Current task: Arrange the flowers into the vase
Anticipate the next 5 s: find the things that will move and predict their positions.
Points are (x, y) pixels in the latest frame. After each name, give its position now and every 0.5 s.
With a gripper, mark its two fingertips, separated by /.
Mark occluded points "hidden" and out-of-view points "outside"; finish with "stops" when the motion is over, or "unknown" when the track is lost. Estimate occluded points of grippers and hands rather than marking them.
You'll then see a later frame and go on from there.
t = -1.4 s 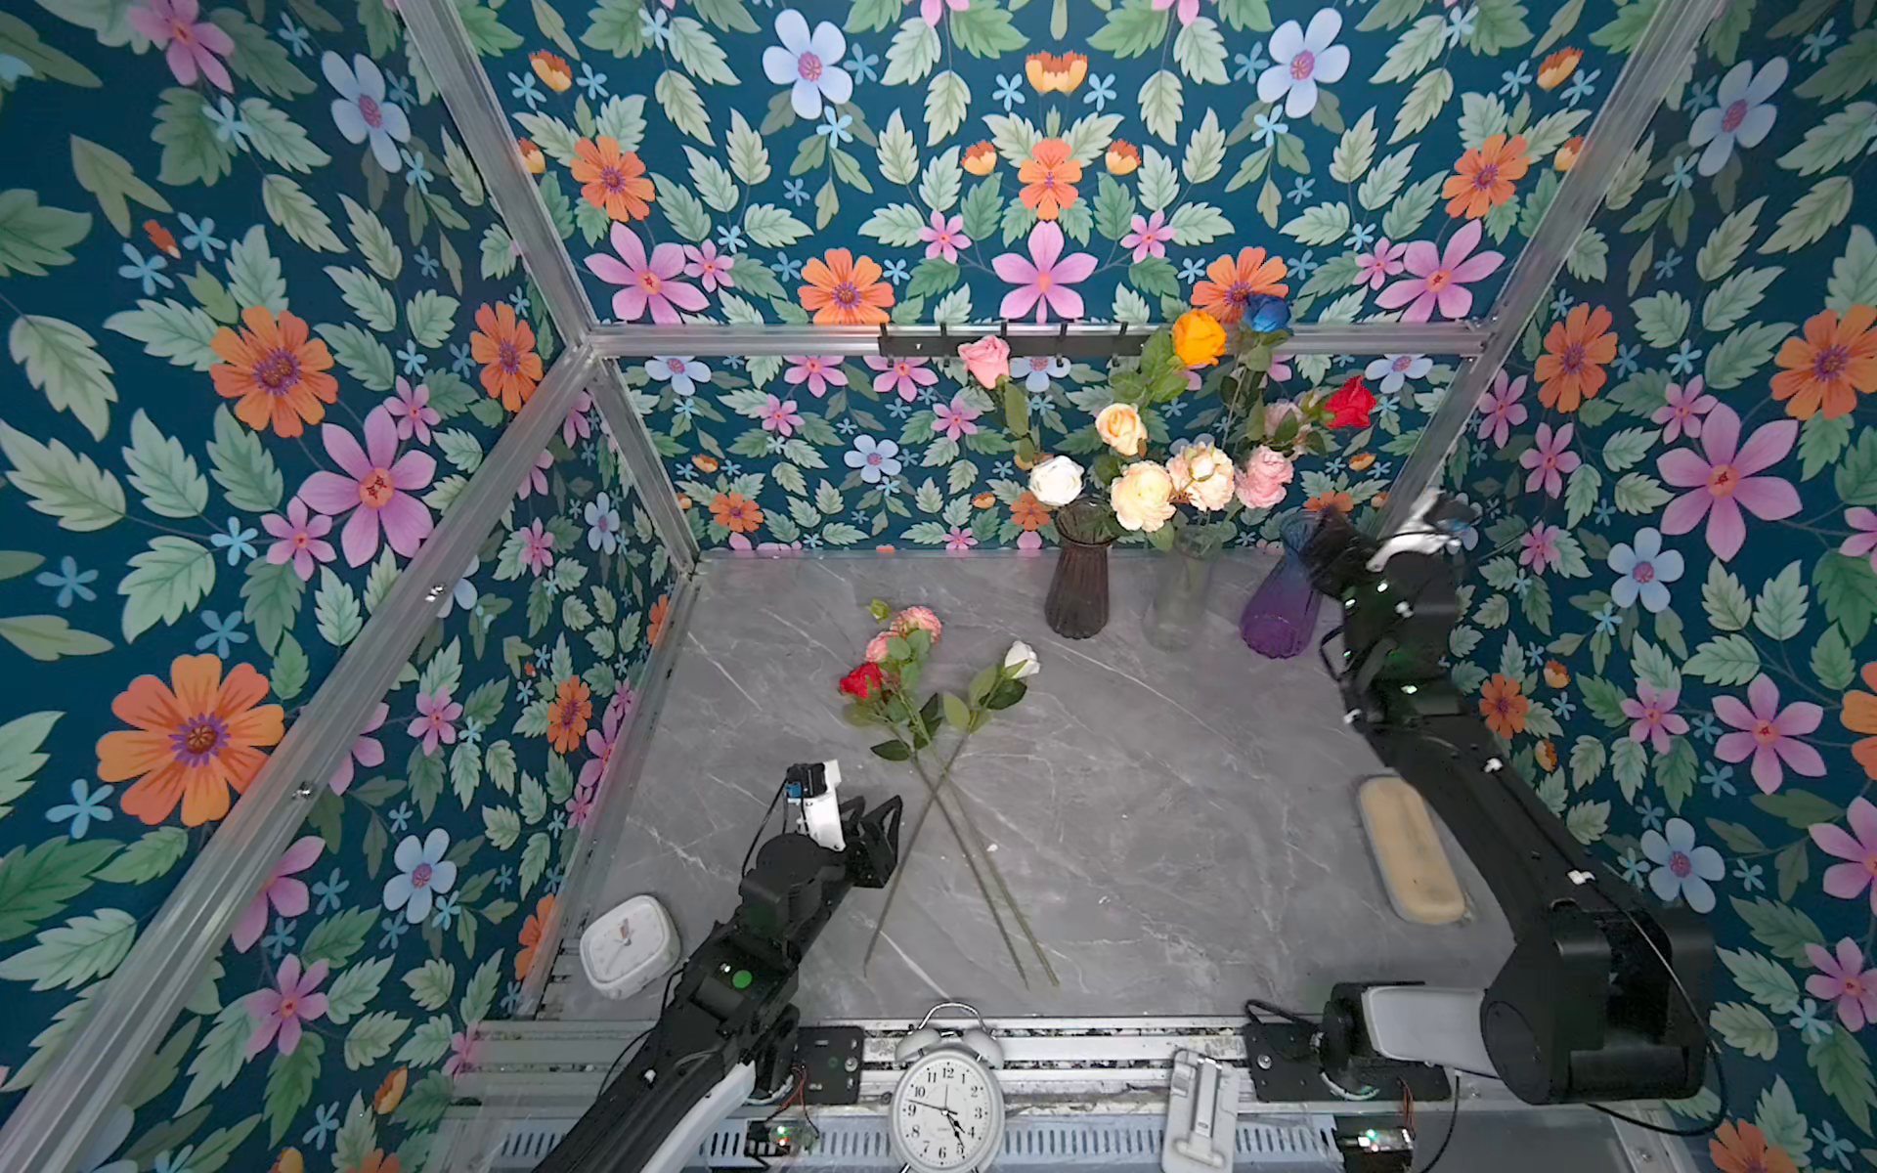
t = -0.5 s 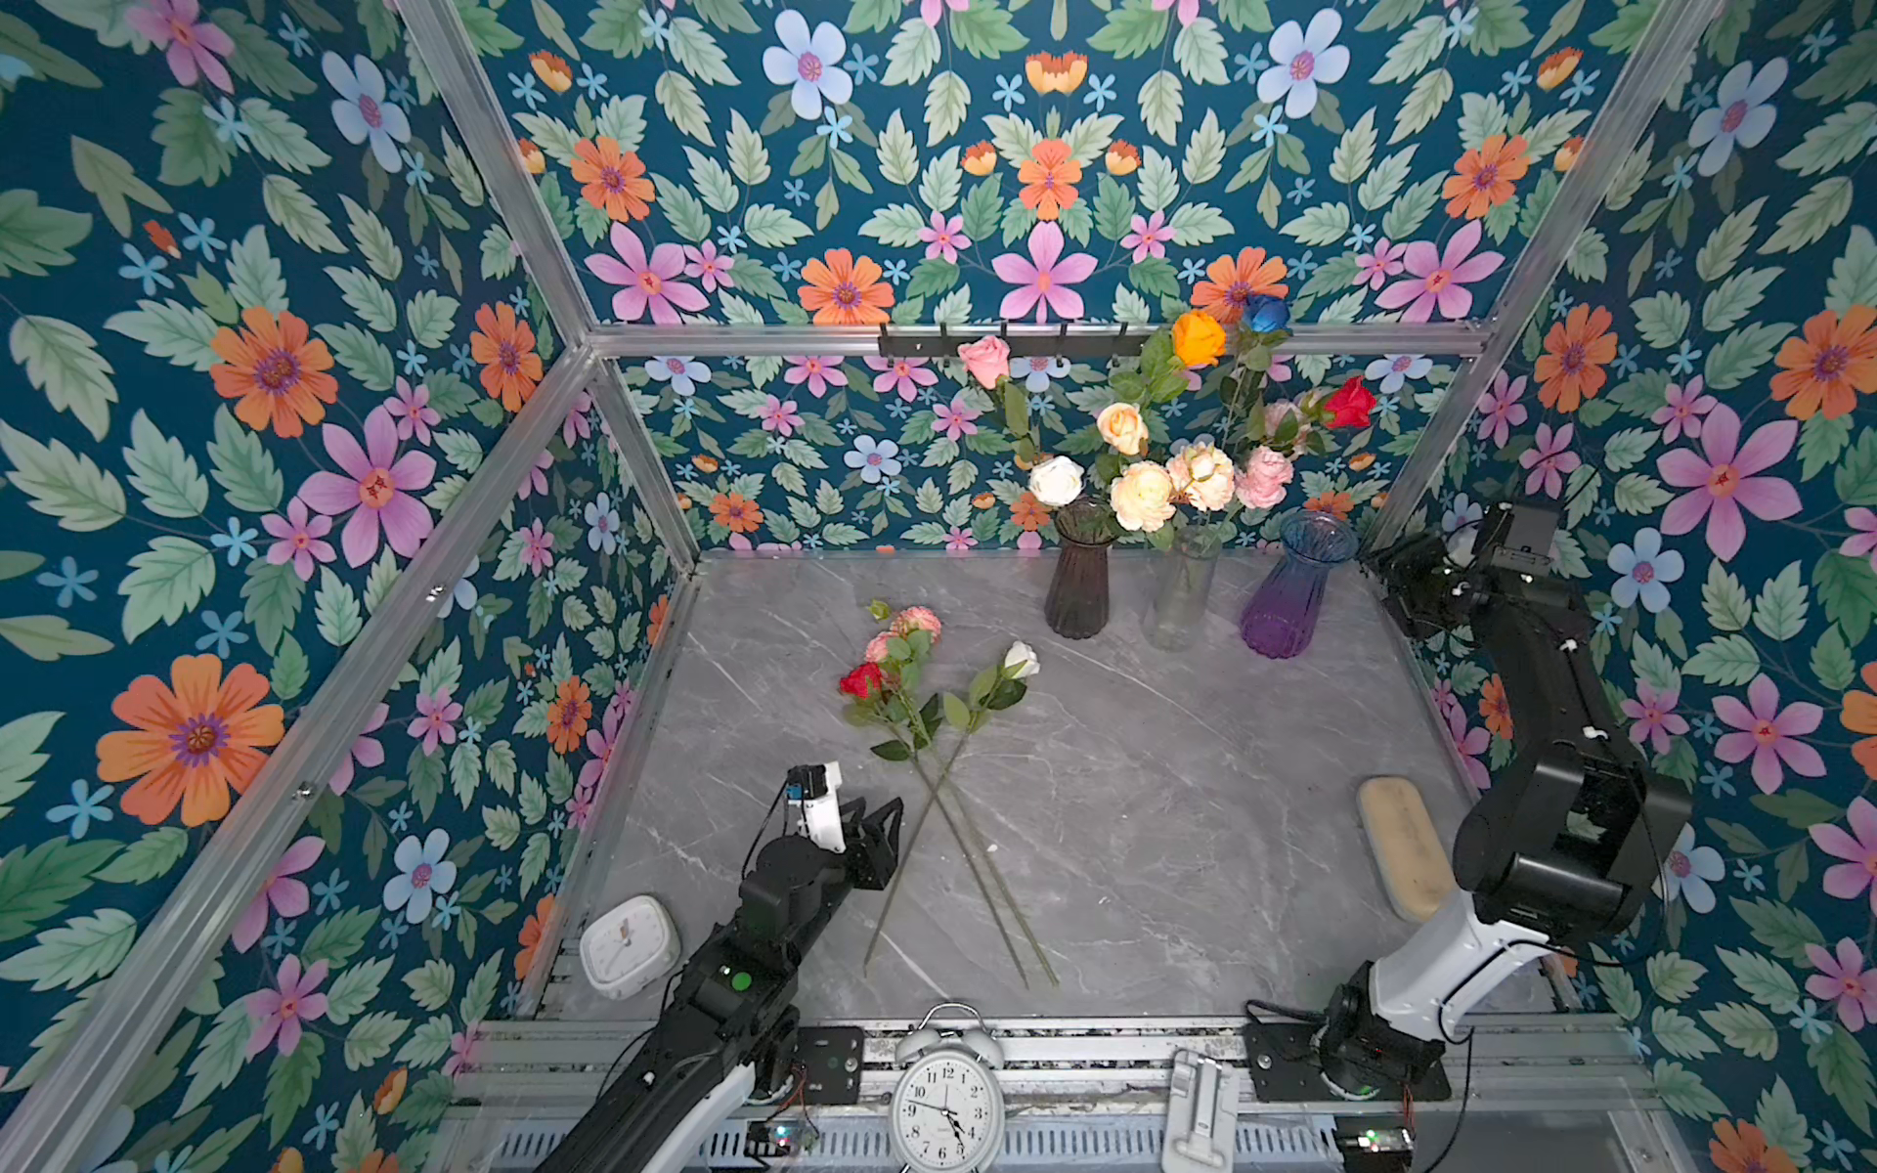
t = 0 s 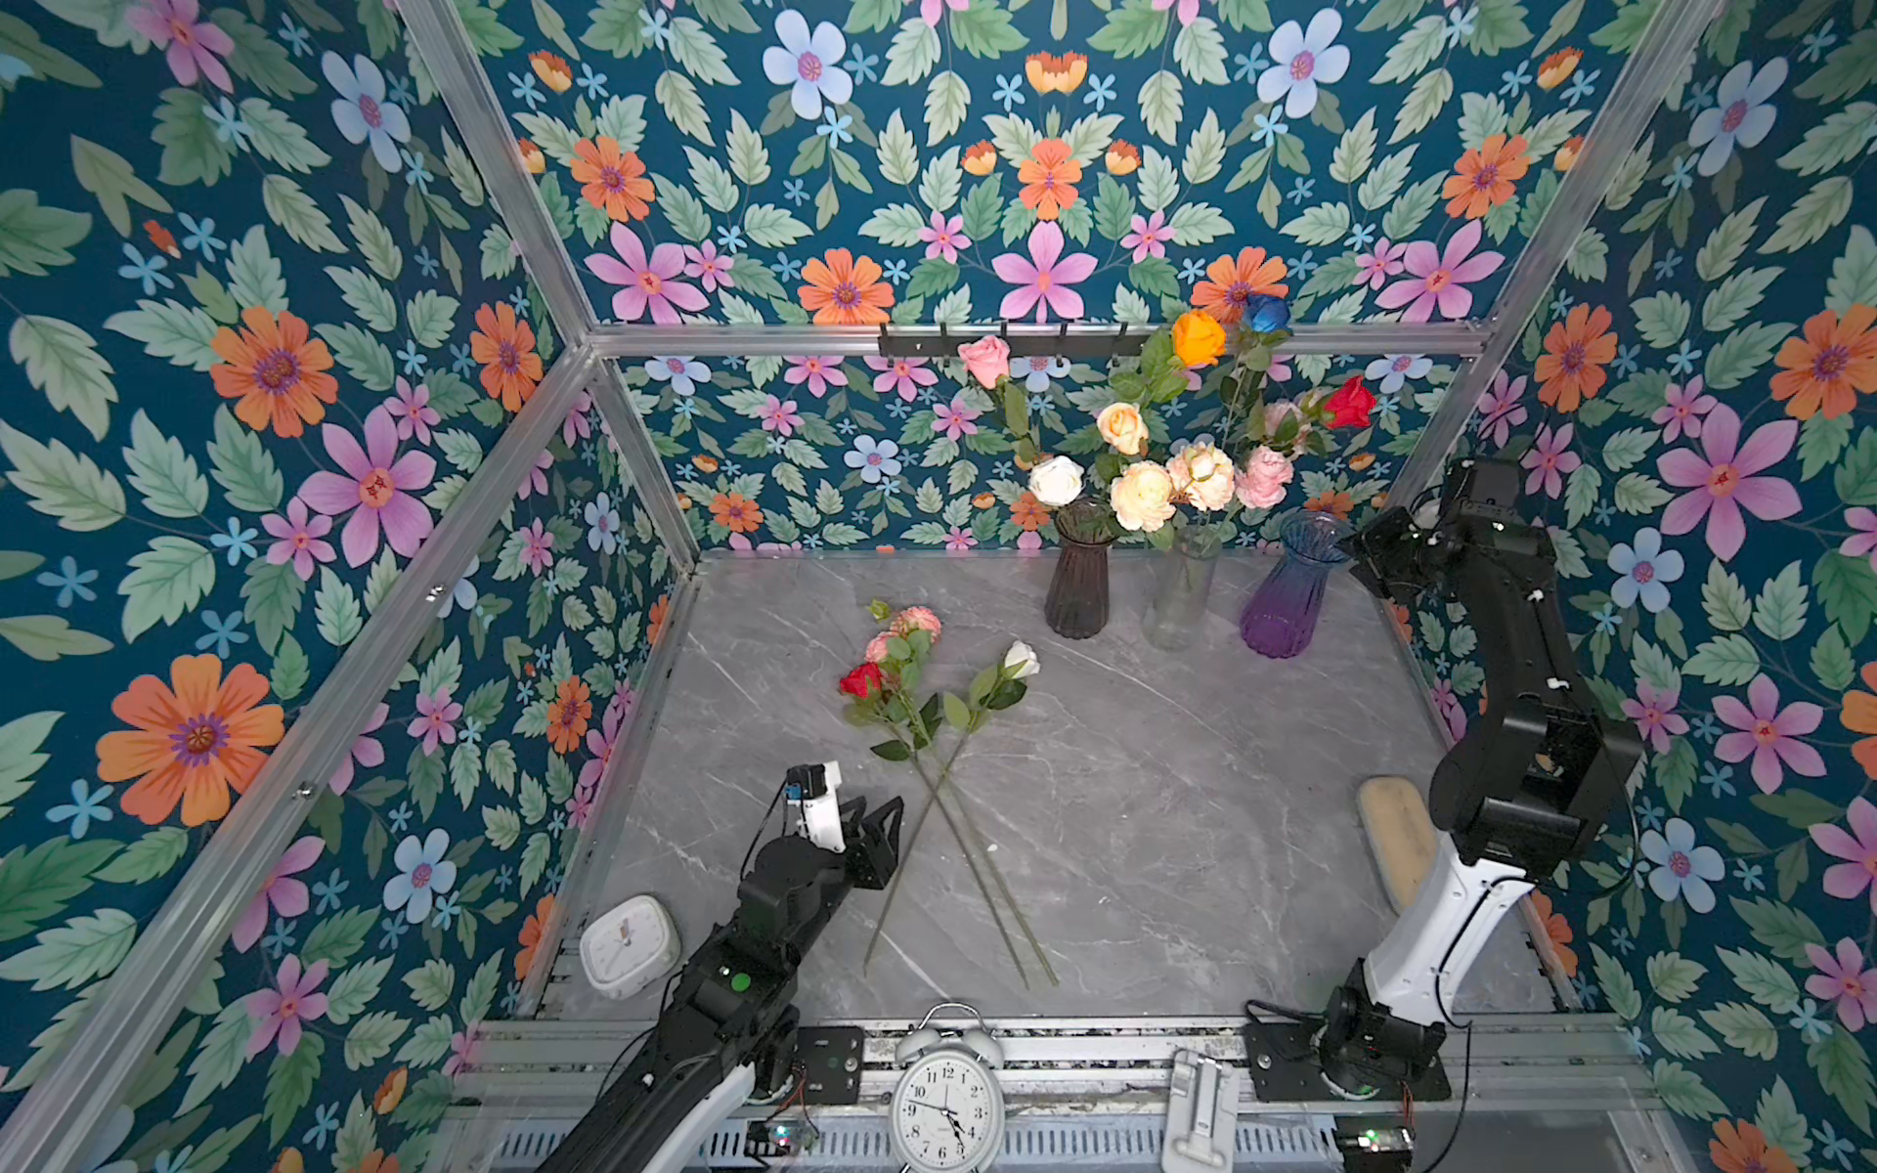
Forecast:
purple and blue glass vase: (1293, 589) (1295, 607) (1296, 624) (1251, 675) (1175, 750) (1115, 809) stops
robot's left gripper: (867, 802)/(902, 804) (867, 803)/(902, 804) (867, 803)/(902, 804) (868, 803)/(903, 805) (870, 805)/(905, 807) (868, 805)/(903, 807) (869, 806)/(904, 808) (869, 809)/(905, 810) (882, 796)/(918, 793) (924, 777)/(957, 771) (925, 773)/(950, 766)
robot's right gripper: (1351, 542)/(1366, 566) (1339, 555)/(1351, 573) (1351, 583)/(1354, 587) (1329, 629)/(1332, 633) (1204, 735)/(1209, 737) (1162, 768)/(1167, 770) (1137, 741)/(1188, 762) (1233, 715)/(1293, 746) (1227, 811)/(1284, 848) (1234, 806)/(1284, 835) (1241, 806)/(1289, 831)

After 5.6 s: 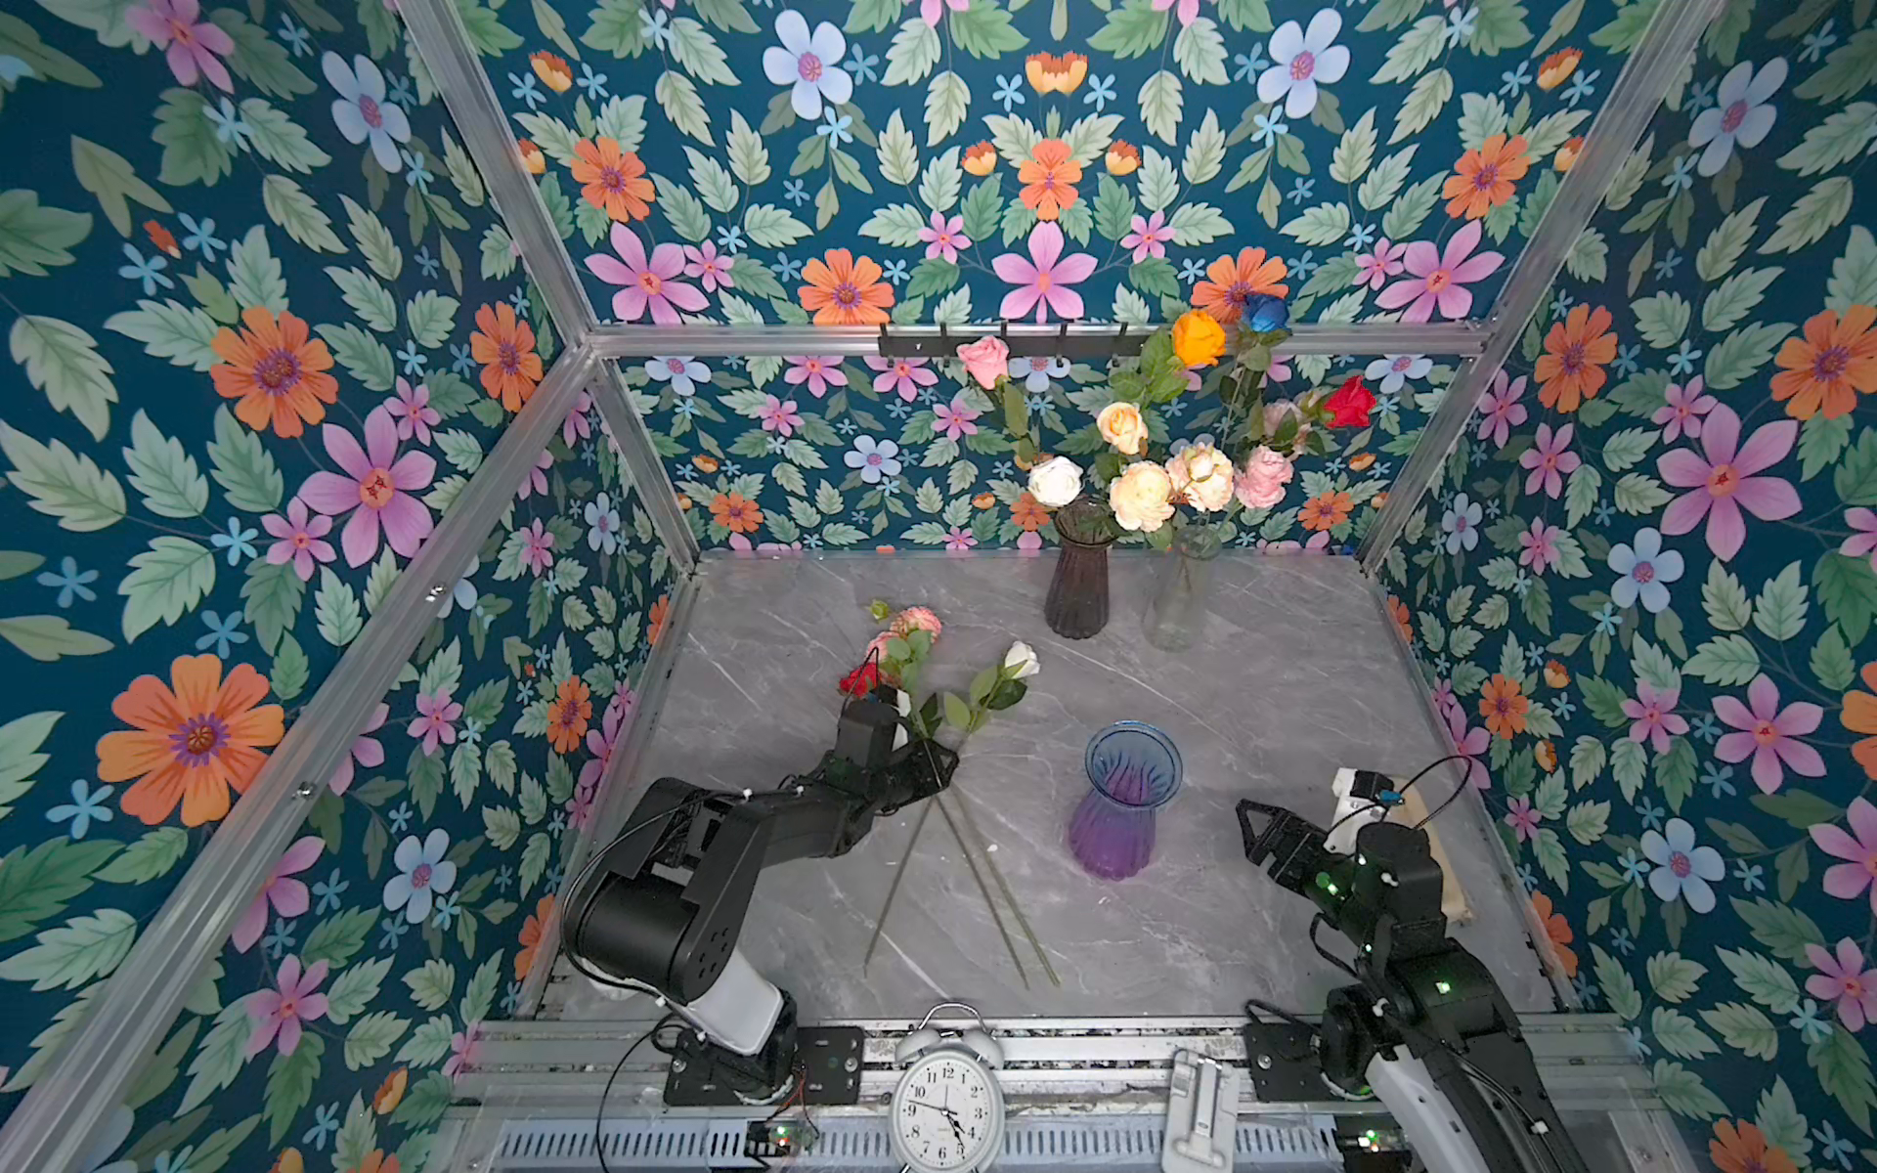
pink multi-bloom flower stem: (935, 739) (927, 692) (918, 645) (871, 493) (964, 430) (979, 419) (1019, 448) (1108, 547) (1128, 585) (1119, 567) (1117, 563)
robot's left gripper: (941, 764)/(956, 758) (946, 737)/(947, 736) (932, 686)/(933, 686) (928, 614)/(929, 615) (1019, 598)/(1019, 600) (1027, 580)/(1027, 582) (1043, 603)/(1044, 604) (1102, 674)/(1103, 676) (1049, 677)/(1086, 710) (942, 708)/(999, 725) (884, 734)/(945, 736)

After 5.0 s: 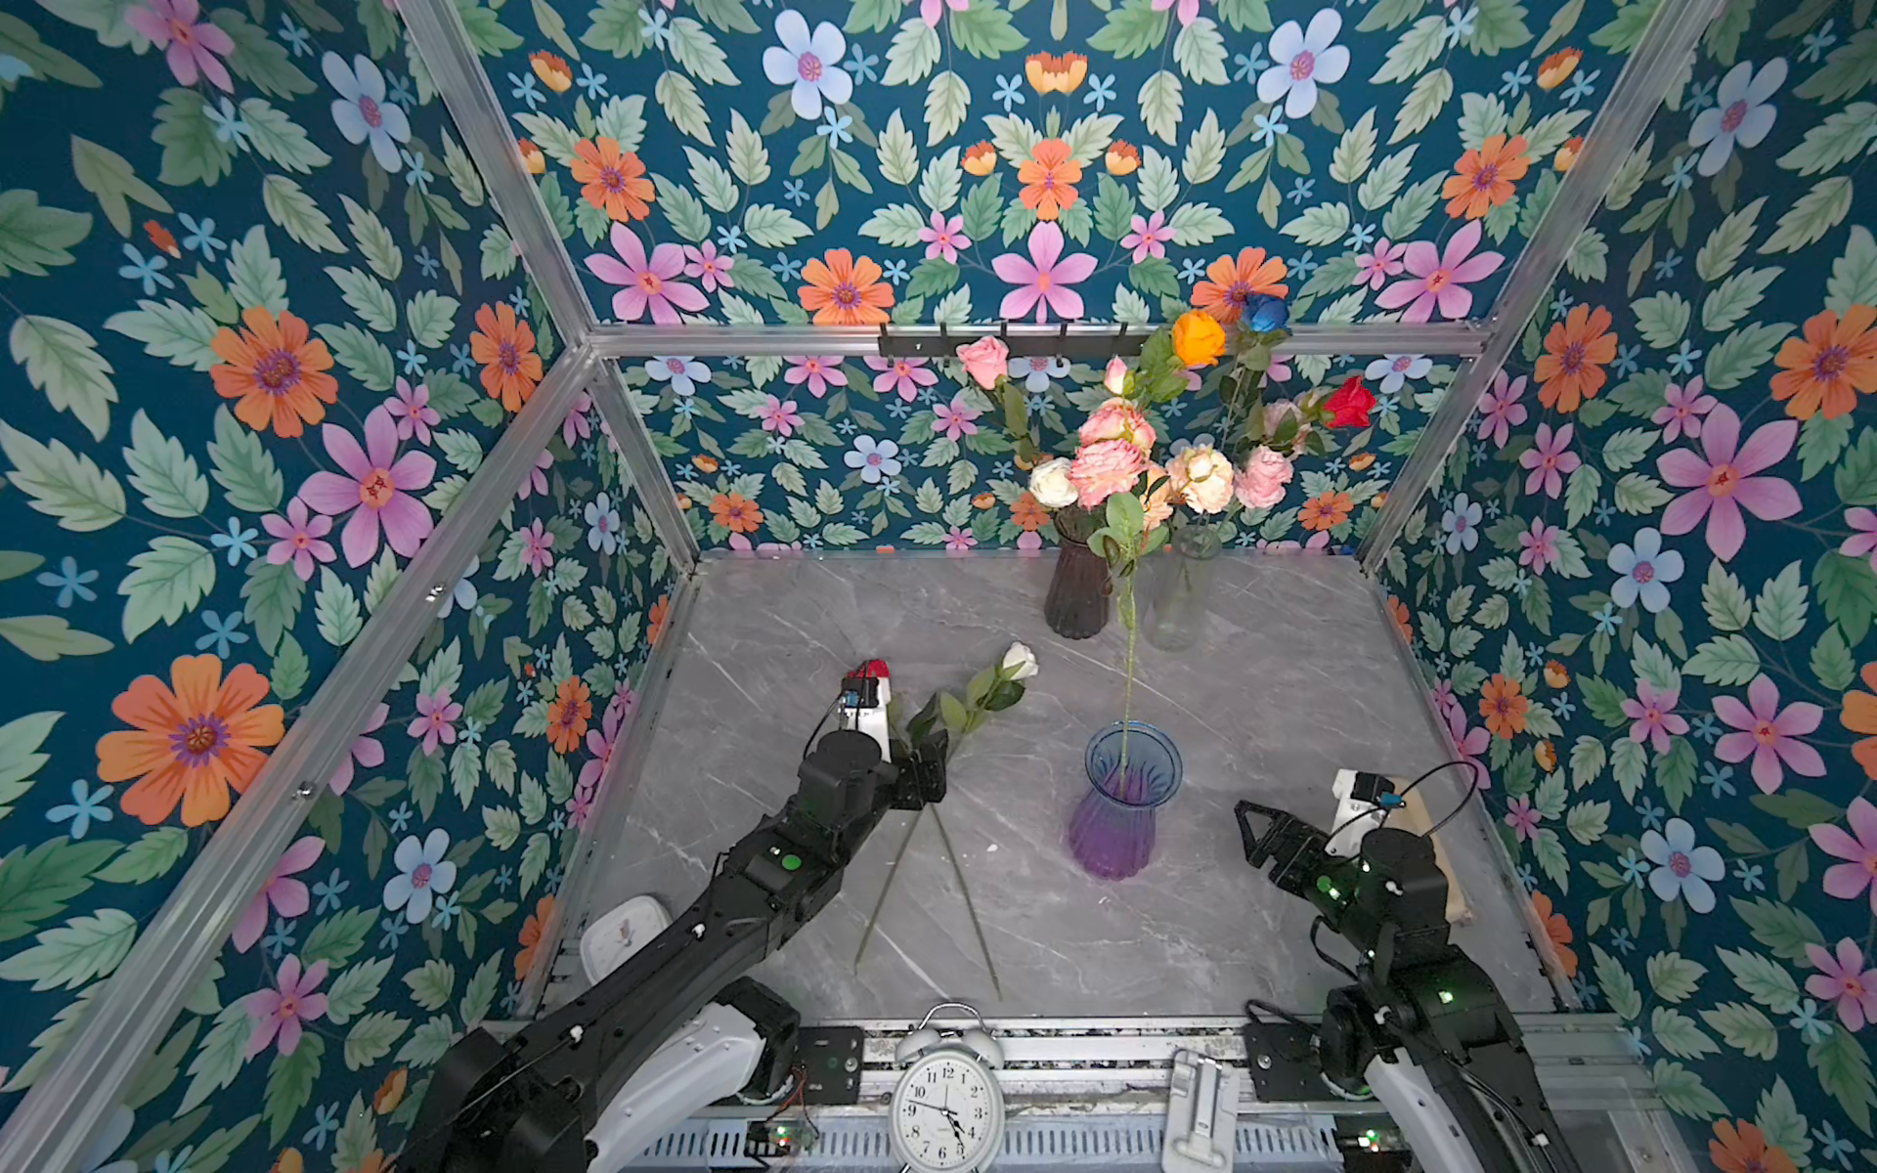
white rose with stem: (947, 762) (947, 762) (947, 762) (947, 762) (951, 762) (955, 727) (947, 642) (901, 554) (955, 566) (1036, 630) (1081, 687)
robot's left gripper: (884, 734)/(945, 736) (892, 777)/(924, 771) (930, 753)/(949, 750) (933, 751)/(955, 755) (944, 759)/(965, 763) (961, 736)/(963, 737) (953, 673)/(955, 674) (946, 604)/(946, 606) (1018, 622)/(1018, 625) (1094, 700)/(1095, 704) (1117, 715)/(1118, 718)

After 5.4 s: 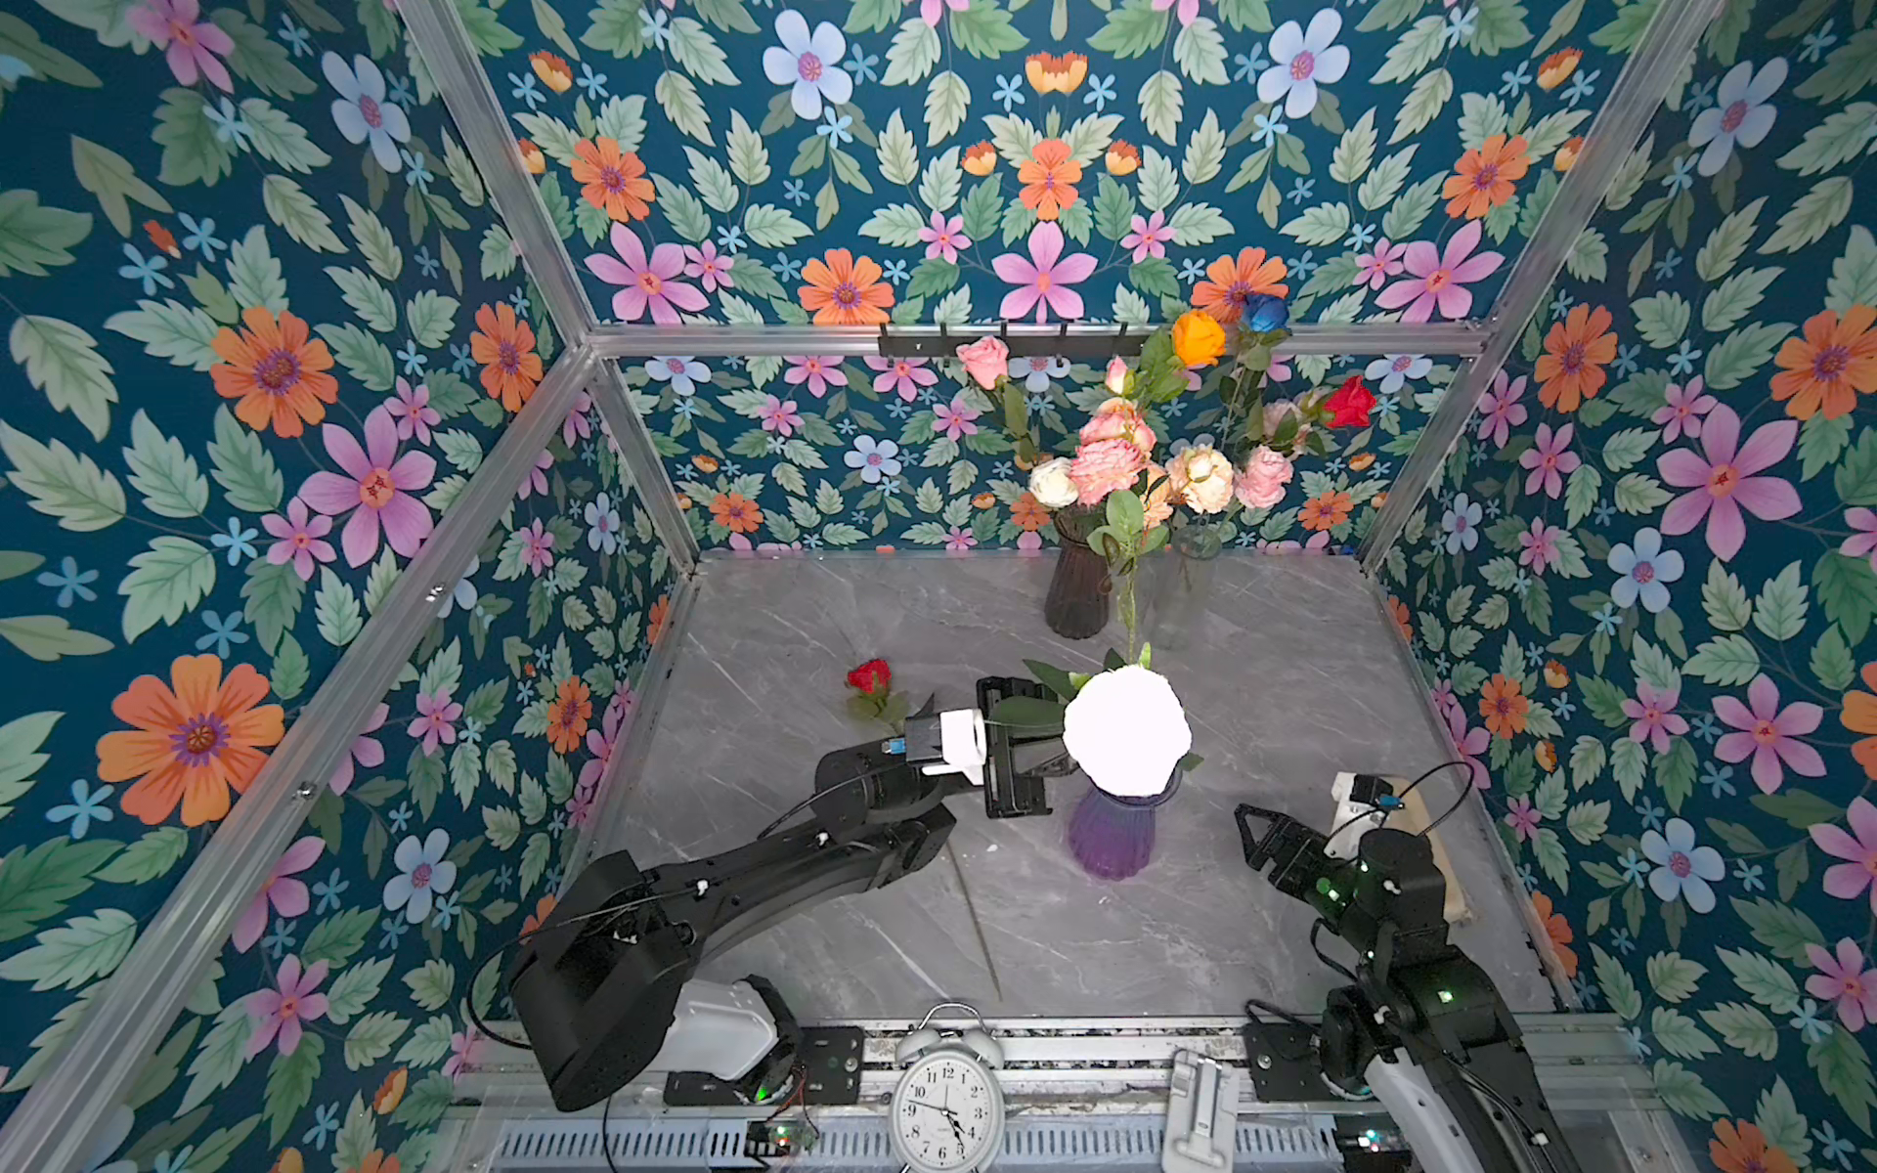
white rose with stem: (1117, 733) (1123, 671) (1115, 684) (1125, 647) (1083, 635) (1035, 650) (1032, 646) (1047, 641) (1043, 638) (1023, 649) (1060, 630)
robot's left gripper: (1121, 721)/(1121, 725) (1114, 693)/(1115, 696) (1118, 647)/(1151, 697) (1105, 617)/(1152, 648) (1066, 620)/(1123, 644) (992, 636)/(1053, 653) (1041, 604)/(1110, 629) (1017, 586)/(1091, 601) (949, 585)/(1027, 594) (891, 588)/(971, 589) (917, 583)/(980, 589)

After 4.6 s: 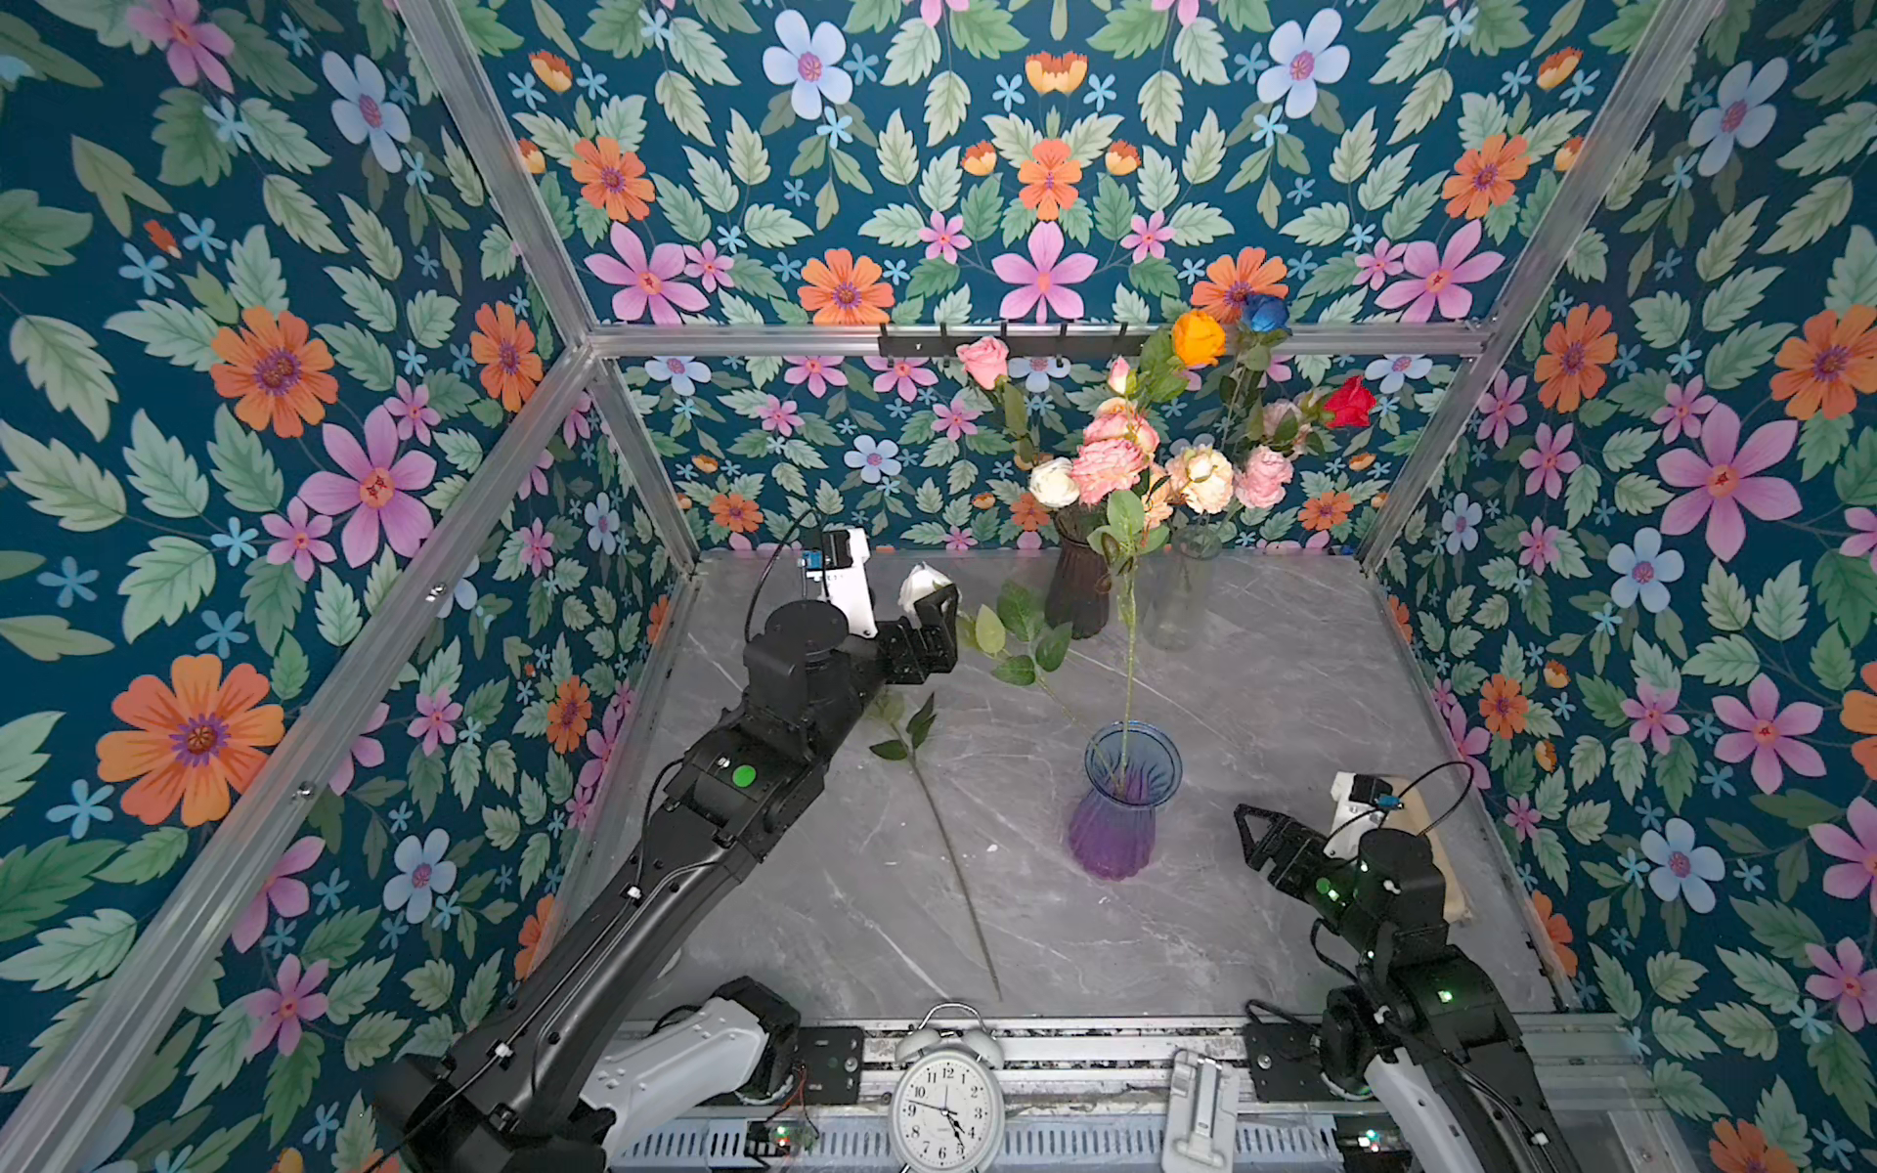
white rose with stem: (1018, 654) (1070, 625) (1050, 633) stops
robot's left gripper: (878, 594)/(956, 592) (930, 579)/(986, 586) (914, 597)/(961, 598) (901, 697)/(946, 693) (908, 752)/(946, 746) (909, 765)/(945, 757) (908, 789)/(942, 778) (934, 782)/(953, 773) (942, 778)/(957, 769) (931, 784)/(950, 775) (951, 782)/(954, 780)

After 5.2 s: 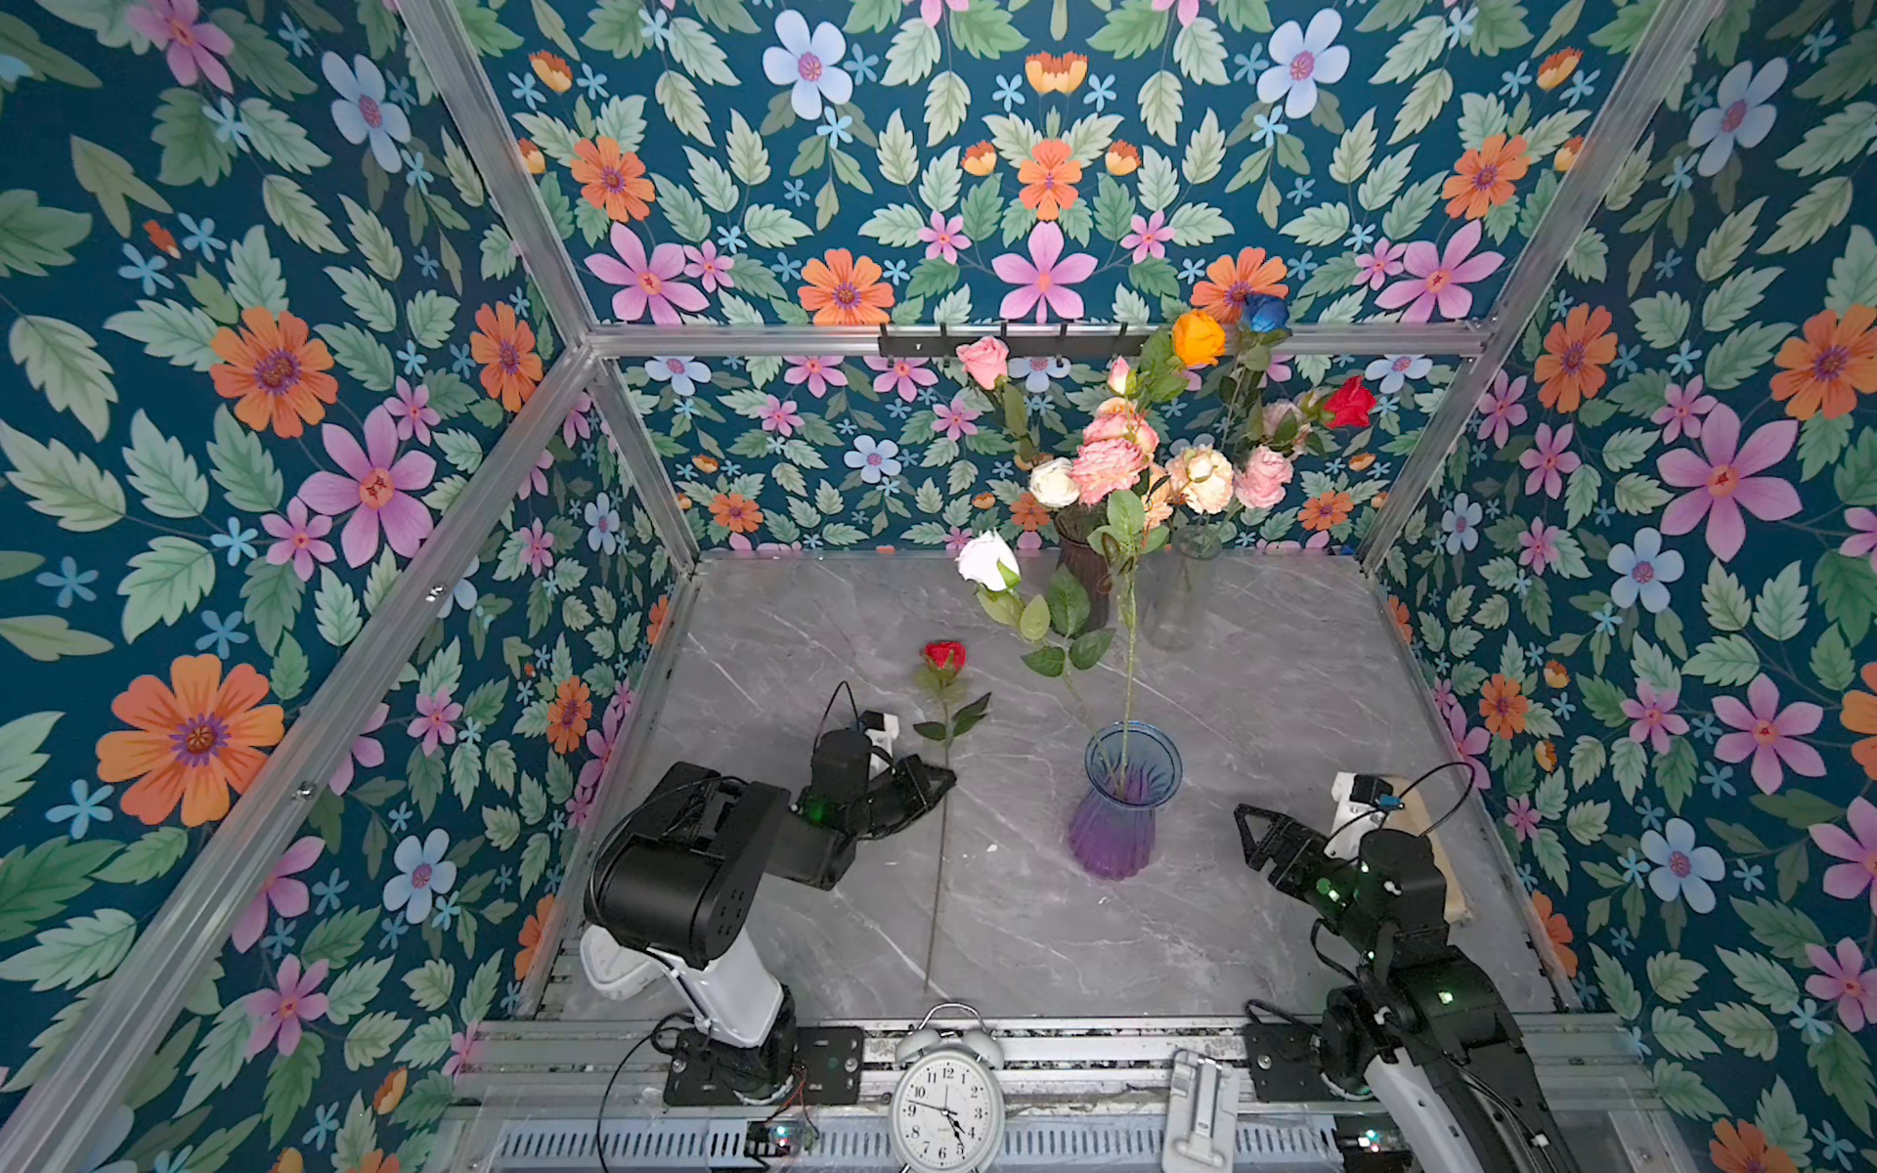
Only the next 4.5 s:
red rose with stem: (947, 765) (929, 675) (892, 594) (896, 550) (1044, 580) (1212, 609) (1223, 604) (1220, 604) (1210, 627) (1198, 638)
robot's left gripper: (950, 778)/(953, 776) (937, 691)/(938, 691) (882, 645)/(884, 646) (905, 646)/(906, 648) (1032, 700)/(1032, 703) (1161, 717)/(1161, 720) (1167, 723)/(1167, 727) (1177, 727)/(1177, 733) (1189, 725)/(1204, 767) (1186, 741)/(1198, 770)
robot's right gripper: (1239, 810)/(1285, 833) (1239, 810)/(1286, 833) (1239, 810)/(1286, 833) (1227, 812)/(1267, 820) (1212, 790)/(1224, 767) (1114, 872)/(1114, 830) (1130, 825)/(1135, 794) (1117, 804)/(1118, 800) (1149, 828)/(1149, 825) (1144, 844)/(1145, 841)

